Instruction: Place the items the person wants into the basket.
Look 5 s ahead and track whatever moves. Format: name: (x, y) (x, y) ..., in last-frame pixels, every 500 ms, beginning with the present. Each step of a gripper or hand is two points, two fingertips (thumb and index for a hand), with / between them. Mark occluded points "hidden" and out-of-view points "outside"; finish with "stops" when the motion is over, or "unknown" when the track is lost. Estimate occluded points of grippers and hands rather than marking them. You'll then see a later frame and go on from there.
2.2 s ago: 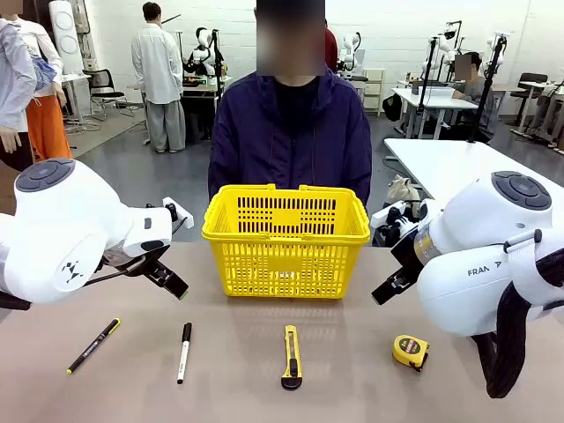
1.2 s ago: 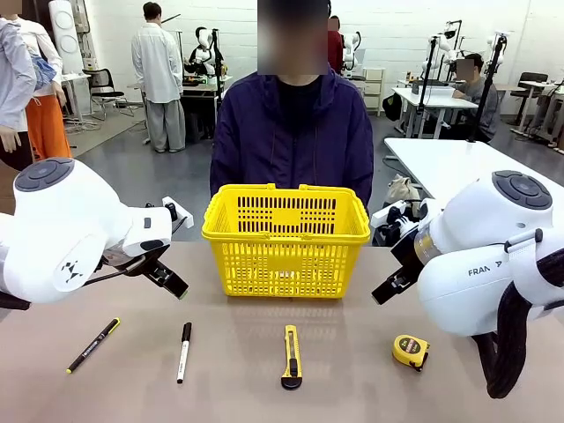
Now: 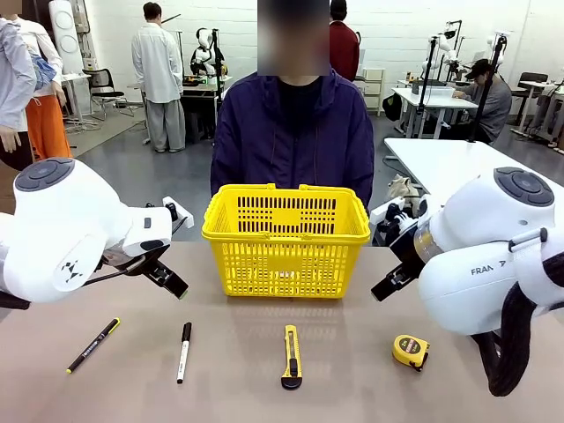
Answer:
hand on the right: outside outside outside outside outside outside outside outside outside (424, 164)/(432, 165) (394, 262)/(404, 288)
robot's left gripper: (181, 293)/(153, 272) (140, 229)/(110, 197) (119, 190)/(82, 152) (120, 190)/(83, 152) (115, 184)/(89, 164) outside outside outside outside stops
robot's right gripper: (405, 273)/(376, 294) (457, 225)/(424, 256) (511, 176)/(470, 218) (511, 175)/(470, 216) (504, 184)/(481, 212) outside outside outside outside stops

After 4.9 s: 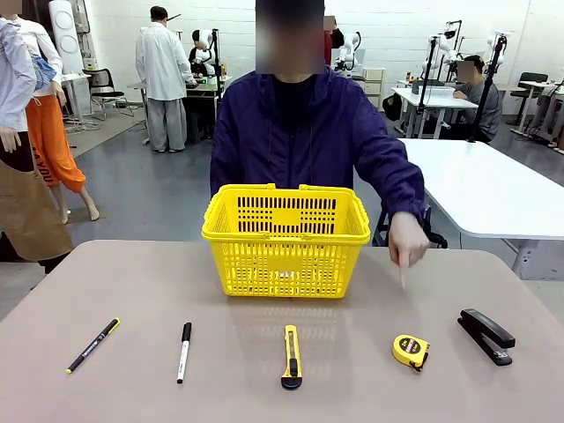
hand on the right: (394, 261)/(404, 286) (392, 265)/(406, 293) (385, 263)/(402, 286) (387, 262)/(402, 286) (389, 260)/(403, 285) (391, 261)/(404, 285) (393, 262)/(405, 286) (394, 262)/(406, 286) (394, 262)/(406, 286) (393, 257)/(405, 281) (388, 234)/(397, 244)
robot's right gripper: outside outside outside (535, 237)/(533, 246) (455, 285)/(441, 313) (441, 301)/(425, 328) (438, 297)/(422, 325) (439, 297)/(423, 325) (426, 310)/(407, 340) (422, 319)/(404, 350) (416, 328)/(399, 358)

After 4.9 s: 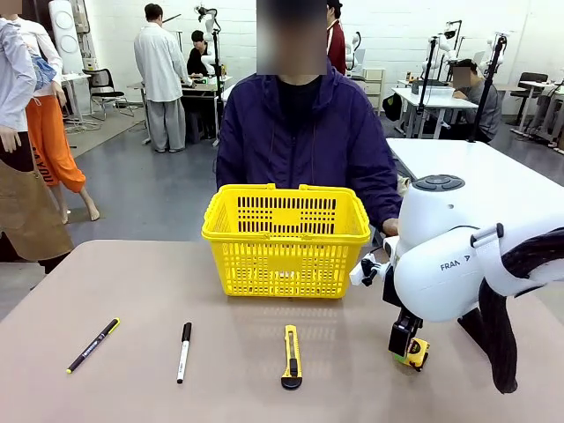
yellow tape measure: (411, 352) (411, 352) (411, 352) (421, 325) (432, 299) (442, 272) (355, 214) (305, 191) (295, 191) (295, 193) (297, 207)
robot's right gripper: (416, 327)/(399, 357) (416, 329)/(400, 359) (415, 339)/(404, 362) (409, 346)/(405, 353) (415, 331)/(404, 351) (440, 263)/(421, 283) (348, 193)/(325, 204) (310, 191)/(288, 200) (303, 190)/(281, 198) (303, 192)/(282, 200) (303, 206)/(283, 214)

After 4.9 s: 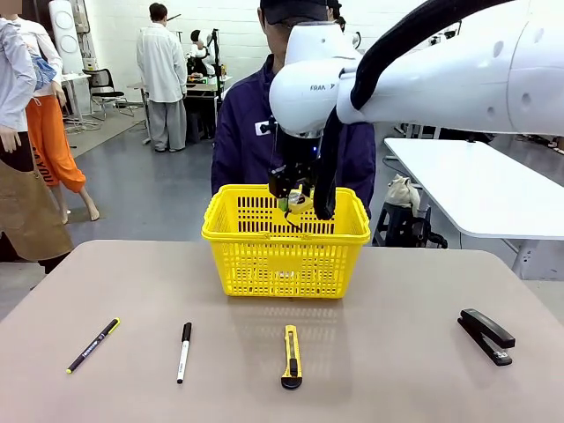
yellow tape measure: (297, 203) (295, 226) (293, 233) (283, 271) stops
robot's right gripper: (304, 202)/(284, 209) (302, 223)/(283, 230) (301, 231)/(280, 240) (303, 227)/(277, 239) (303, 226)/(276, 238) (331, 183)/(301, 197) (422, 188)/(385, 199) (427, 221)/(393, 231) stops

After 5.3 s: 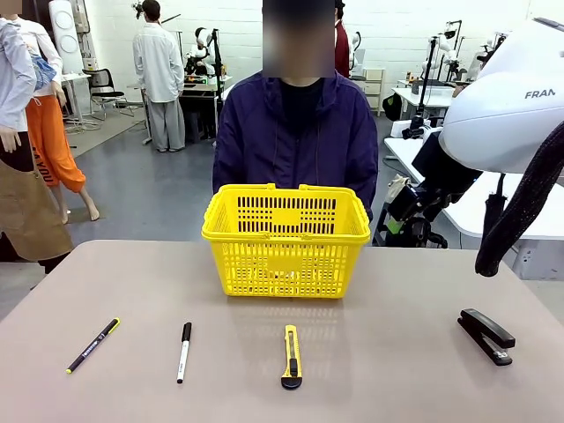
hand on the left: outside outside outside outside outside outside (175, 170)/(167, 176) (178, 210)/(170, 226) (181, 265)/(175, 294) (182, 269)/(177, 297) (186, 264)/(181, 293)
robot's left gripper: outside outside outside outside outside outside outside outside outside outside (46, 247)/(31, 224)
robot's right gripper: (426, 219)/(392, 229) (469, 198)/(441, 206) outside outside outside stops

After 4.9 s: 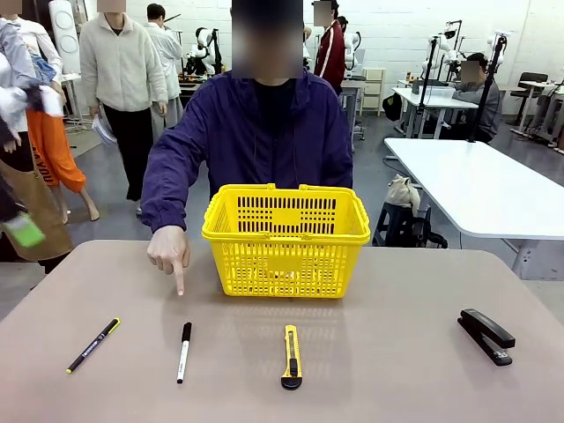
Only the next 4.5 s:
hand on the left: (185, 265)/(181, 294) (190, 261)/(184, 288) (193, 257)/(186, 284) (196, 254)/(188, 281) (196, 253)/(188, 279) (196, 253)/(187, 279) (195, 253)/(186, 280) (195, 253)/(186, 281) (196, 253)/(185, 281) (203, 231)/(195, 246)
robot's left gripper: (18, 239)/(14, 217) (101, 283)/(66, 256) (133, 296)/(93, 279) (135, 295)/(95, 277) (136, 295)/(96, 277) (136, 295)/(96, 277) (136, 295)/(96, 277) (141, 303)/(99, 288) (172, 319)/(128, 309) (194, 332)/(151, 326)

